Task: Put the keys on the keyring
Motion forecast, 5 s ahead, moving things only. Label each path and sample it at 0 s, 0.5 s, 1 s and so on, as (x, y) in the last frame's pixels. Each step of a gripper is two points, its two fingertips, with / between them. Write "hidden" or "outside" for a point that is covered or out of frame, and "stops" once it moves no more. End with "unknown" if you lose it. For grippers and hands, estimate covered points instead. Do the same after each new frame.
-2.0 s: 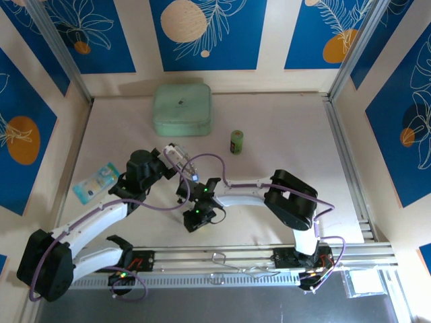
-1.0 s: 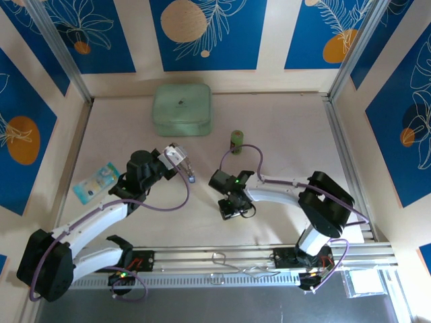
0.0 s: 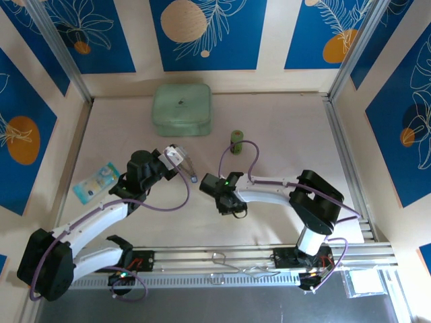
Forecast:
robot's right gripper: (229, 208)/(236, 207) (231, 209)/(238, 208) (231, 211)/(237, 210) (236, 212)/(238, 211) (234, 213)/(243, 210) (237, 212)/(244, 210) (237, 211)/(242, 211) stops

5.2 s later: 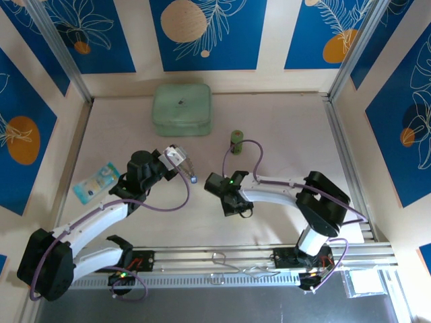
metal keyring with tagged keys: (187, 164) (198, 174) (206, 193) (208, 194) (209, 195) (209, 194) (210, 191) (211, 189) (214, 187) stops
key with yellow tag: hidden (224, 196) (226, 189) (220, 187) (216, 186) (215, 185) (215, 183) (218, 180) stops
robot's left gripper: (180, 151)/(180, 151) (192, 161)/(192, 161) (206, 181)/(206, 181) (209, 185)/(209, 185) (209, 184)/(209, 184) (208, 183)/(208, 183) (208, 181)/(208, 181) (210, 179)/(210, 179) (214, 175)/(214, 175) stops
robot's right gripper: (239, 207)/(239, 207) (227, 189)/(227, 189) (225, 184)/(225, 184) (217, 185)/(217, 184) (213, 183)/(213, 183) (215, 180)/(215, 180) (215, 179)/(216, 179) (219, 176)/(219, 176) (223, 169)/(223, 169) (222, 172)/(222, 172) (220, 174)/(220, 174)

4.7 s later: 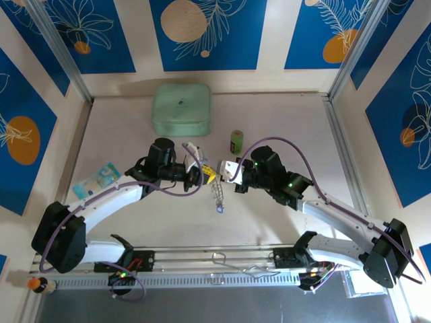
metal keyring with tagged keys: (216, 188) (216, 189) (216, 190) (215, 191) (215, 192) (215, 193) stops
key with yellow tag: (218, 179) (218, 181) (218, 183) (217, 186) (218, 187) (219, 186) (217, 186) (219, 189) (218, 190) (216, 190) (215, 186)
robot's right gripper: (221, 173)/(221, 172) (220, 174)/(220, 174) (220, 176)/(220, 176) (219, 184)/(219, 177) (223, 188)/(225, 180) (218, 184)/(219, 180) (216, 184)/(216, 183) (217, 183)/(217, 183) (215, 184)/(215, 184) (214, 185)/(214, 185) (216, 185)/(217, 177)

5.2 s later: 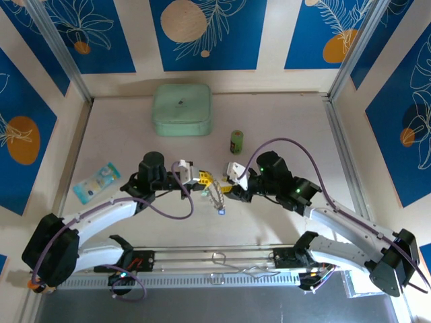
key with yellow tag: (215, 184) (217, 183) (218, 183) (219, 183) (217, 182) (219, 183) (218, 186) (220, 186) (221, 186) (220, 190) (220, 192)
robot's left gripper: (212, 181)/(212, 181) (213, 179)/(213, 179) (213, 179)/(213, 179) (213, 180)/(213, 180) (214, 181)/(214, 181) (215, 178)/(215, 182) (214, 183)/(214, 183) (215, 182)/(215, 182) (215, 182)/(215, 182) (215, 183)/(215, 186) (214, 187)/(214, 190)
robot's right gripper: (222, 188)/(224, 180) (220, 181)/(222, 177) (217, 184)/(218, 183) (221, 181)/(223, 176) (217, 183)/(218, 179) (218, 182)/(218, 181) (218, 184)/(219, 179) (219, 184)/(220, 178) (217, 180)/(217, 180) (218, 182)/(218, 182) (215, 187)/(215, 187)

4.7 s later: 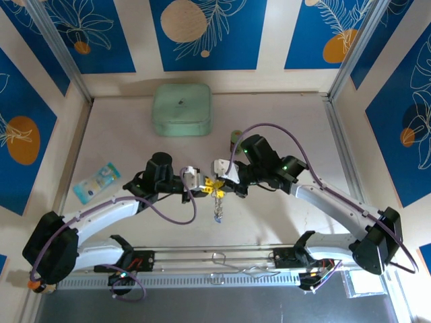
robot's right gripper: (216, 185)/(216, 185) (215, 187)/(215, 186) (223, 191)/(224, 182) (222, 189)/(223, 186) (225, 188)/(225, 187) (224, 191)/(225, 182) (219, 192)/(220, 183) (222, 191)/(222, 187) (222, 189)/(222, 189) (223, 189)/(224, 181) (216, 189)/(216, 188)

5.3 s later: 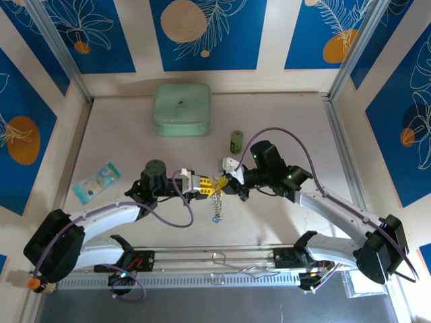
robot's right gripper: (217, 187)/(217, 186) (218, 189)/(218, 189) (222, 196)/(224, 185) (222, 189)/(222, 188) (221, 191)/(221, 189) (219, 187)/(220, 179) (219, 184)/(219, 184) (221, 188)/(221, 188) (219, 189)/(220, 180) (218, 184)/(218, 184) (217, 185)/(217, 185)

